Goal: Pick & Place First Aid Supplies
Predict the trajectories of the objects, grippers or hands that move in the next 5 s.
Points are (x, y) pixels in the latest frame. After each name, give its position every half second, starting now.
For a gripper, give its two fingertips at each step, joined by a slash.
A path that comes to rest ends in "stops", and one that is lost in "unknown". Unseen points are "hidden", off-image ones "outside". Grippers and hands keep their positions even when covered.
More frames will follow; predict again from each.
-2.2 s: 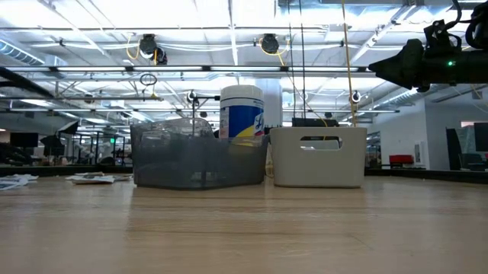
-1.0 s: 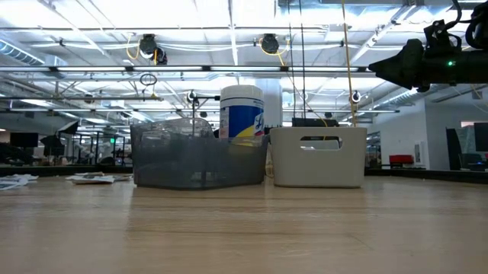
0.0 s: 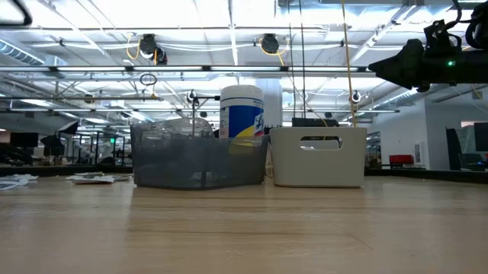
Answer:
tan and white first aid packet: hidden hidden (27, 56) (105, 67) (177, 94) (197, 128) (200, 154) (206, 172) stops
robot's left gripper: outside outside outside (122, 72)/(122, 72) (173, 90)/(173, 90) (193, 126)/(193, 126) (192, 156)/(192, 156) (194, 157)/(199, 155) (180, 142)/(201, 137) (159, 109)/(182, 103) (93, 116)/(120, 111)

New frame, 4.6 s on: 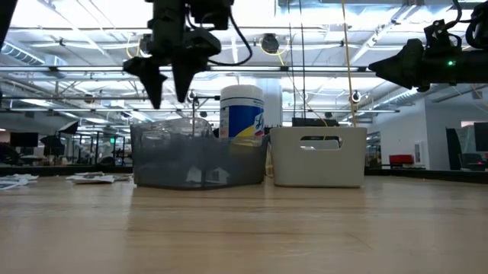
white first aid packet: (5, 186) (5, 186) (5, 186) (5, 186) (5, 186) (5, 182) (3, 137) (31, 106) (64, 77) (149, 85) (200, 96)
robot's left gripper: (153, 109)/(177, 103) (78, 115)/(105, 110) outside/(28, 108) outside outside outside outside outside (66, 83)/(66, 83) (166, 92)/(166, 92) (197, 105)/(197, 105)

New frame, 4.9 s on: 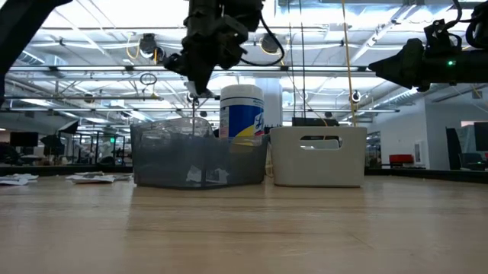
white first aid packet: (199, 91) (204, 117) (208, 143) (212, 166) stops
robot's left gripper: (196, 96)/(196, 95) (205, 138)/(205, 138) (209, 157)/(210, 157) (200, 158)/(218, 155) (192, 135)/(216, 128) (172, 120)/(195, 113) (99, 118)/(123, 111) (10, 126)/(44, 123) outside/(25, 148) outside/(11, 188) outside

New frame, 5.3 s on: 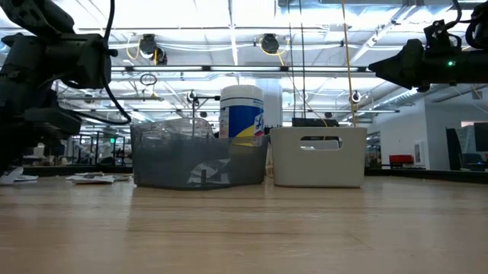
white first aid packet: (8, 177) (29, 143) (44, 111) (59, 92) (155, 86) (201, 97) (211, 135) (220, 163) (221, 171) stops
robot's left gripper: outside outside (34, 103)/(34, 103) (39, 95)/(39, 95) (150, 89)/(150, 89) (192, 95)/(192, 95) (208, 146)/(208, 146) (209, 160)/(213, 160) (203, 152)/(221, 147) (199, 109)/(211, 96) (152, 107)/(150, 96)

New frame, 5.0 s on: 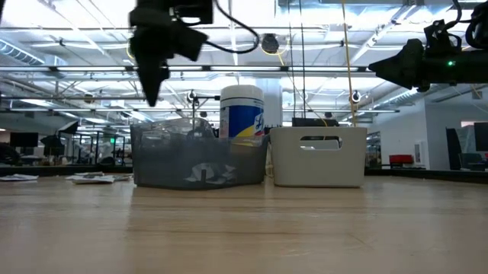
white and orange first aid packet: (93, 180) (93, 180) (94, 180) (95, 179) (96, 179) (82, 150) (67, 120) (71, 94) (148, 83) (196, 94) (213, 137)
robot's left gripper: (152, 107)/(150, 96) (103, 117)/(92, 107) (103, 157)/(91, 154) (109, 179)/(100, 184) (96, 189)/(94, 190) (86, 165)/(86, 165) (57, 115)/(57, 115) (75, 105)/(74, 105) (151, 89)/(151, 89) (196, 101)/(196, 101) (210, 149)/(210, 149)

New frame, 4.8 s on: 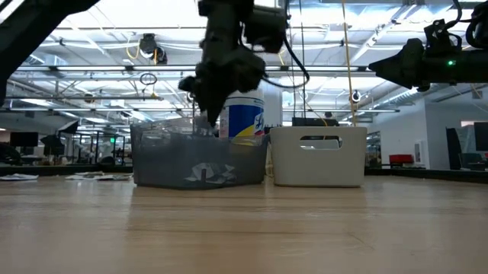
white and orange first aid packet: (208, 123) (220, 158) (219, 167) stops
robot's left gripper: (206, 127)/(206, 127) (214, 156)/(215, 156) (207, 156)/(224, 153) (203, 130)/(226, 122) (192, 109)/(212, 99) (146, 114)/(161, 106) (106, 126)/(120, 122) (113, 158)/(124, 155) (112, 178)/(120, 176) (107, 182)/(111, 183) (110, 172)/(110, 172)

